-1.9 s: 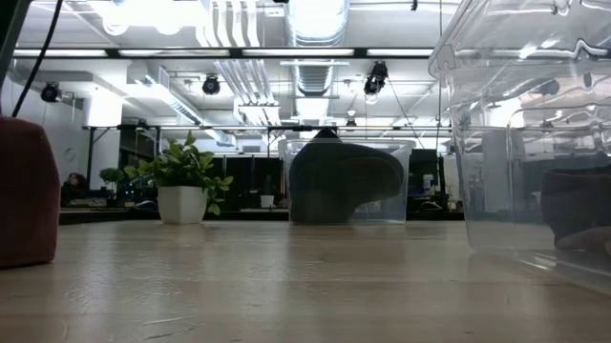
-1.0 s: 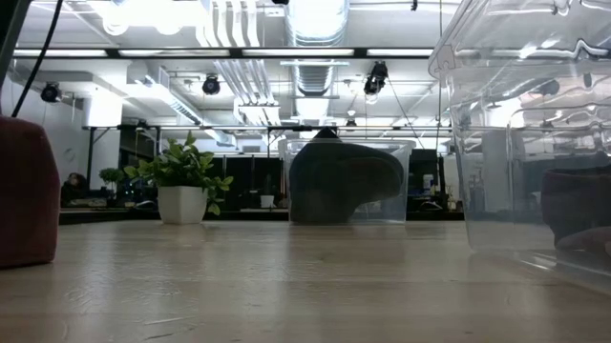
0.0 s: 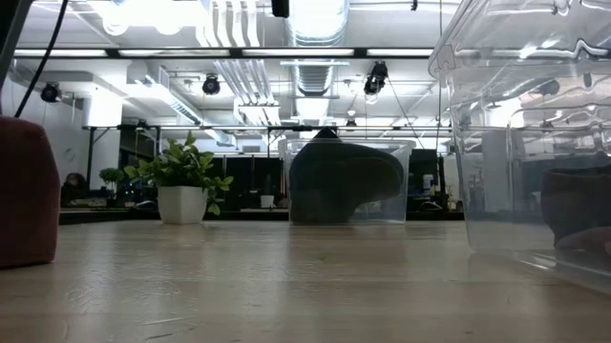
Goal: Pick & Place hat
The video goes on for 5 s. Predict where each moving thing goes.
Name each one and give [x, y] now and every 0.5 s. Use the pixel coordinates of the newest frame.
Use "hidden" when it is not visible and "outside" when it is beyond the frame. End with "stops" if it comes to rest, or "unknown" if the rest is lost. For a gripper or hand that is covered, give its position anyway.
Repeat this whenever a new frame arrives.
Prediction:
clear plastic bin: [533, 135] [535, 135] [537, 135] [538, 135] [538, 135] [538, 135] [540, 135] [542, 135] [518, 142] [487, 151] [487, 151]
dark cloth hat: hidden hidden hidden hidden [552, 40] [576, 114] [580, 111] [585, 107] [557, 112] [520, 119] [520, 119]
crumpled maroon hat: [579, 213] [579, 213] [579, 212] [579, 212] [579, 212] [579, 212] [578, 213] [576, 214] [534, 222] [482, 232] [482, 232]

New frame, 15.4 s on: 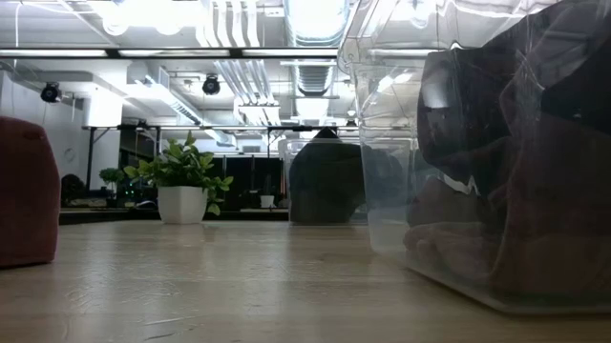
maroon baseball cap: [27, 192] [42, 190] [46, 200] [53, 204] [106, 139] [142, 83] [217, 35] hidden hidden hidden hidden

